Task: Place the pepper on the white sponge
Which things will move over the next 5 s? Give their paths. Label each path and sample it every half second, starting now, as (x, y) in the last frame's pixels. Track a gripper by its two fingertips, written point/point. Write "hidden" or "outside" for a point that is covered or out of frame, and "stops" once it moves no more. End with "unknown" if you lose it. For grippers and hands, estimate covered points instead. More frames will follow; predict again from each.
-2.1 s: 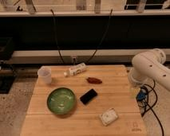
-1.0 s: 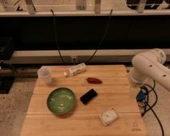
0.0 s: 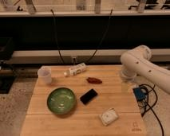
robot's right gripper: (123, 93)/(118, 75) (118, 90)/(113, 73) (116, 88)/(110, 72) (113, 87)/(106, 72) (110, 86)/(103, 72) (108, 87)/(100, 73) (105, 88)/(98, 75) (104, 88)/(95, 76) (102, 89)/(93, 77) (102, 89)/(93, 78) (101, 88)/(92, 78)

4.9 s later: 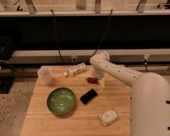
dark red pepper: (94, 81) (94, 81) (94, 81) (96, 82) (97, 81) (102, 81) (104, 82) (107, 84) (111, 88) (113, 92) (113, 97)
robot's right gripper: (101, 88)/(92, 77) (101, 88)/(91, 77) (99, 87)/(91, 79) (96, 84)/(93, 82) (98, 83)/(97, 82) (102, 84)/(102, 83) (104, 85)/(104, 85) (108, 88)/(107, 87) (112, 91)/(111, 90) (114, 96)/(113, 95) (114, 101)/(113, 100)

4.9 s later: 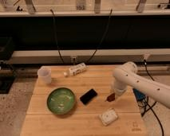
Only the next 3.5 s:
dark red pepper: (113, 96) (113, 100) (112, 104) (112, 107) (113, 109) (113, 109) (114, 110) (114, 111)
robot's right gripper: (113, 100)/(113, 99) (114, 104)/(113, 104) (113, 108)/(112, 107) (113, 110)/(112, 109) (114, 112)/(111, 109) (119, 116)/(108, 107) (121, 118)/(107, 106) (122, 119)/(107, 106)

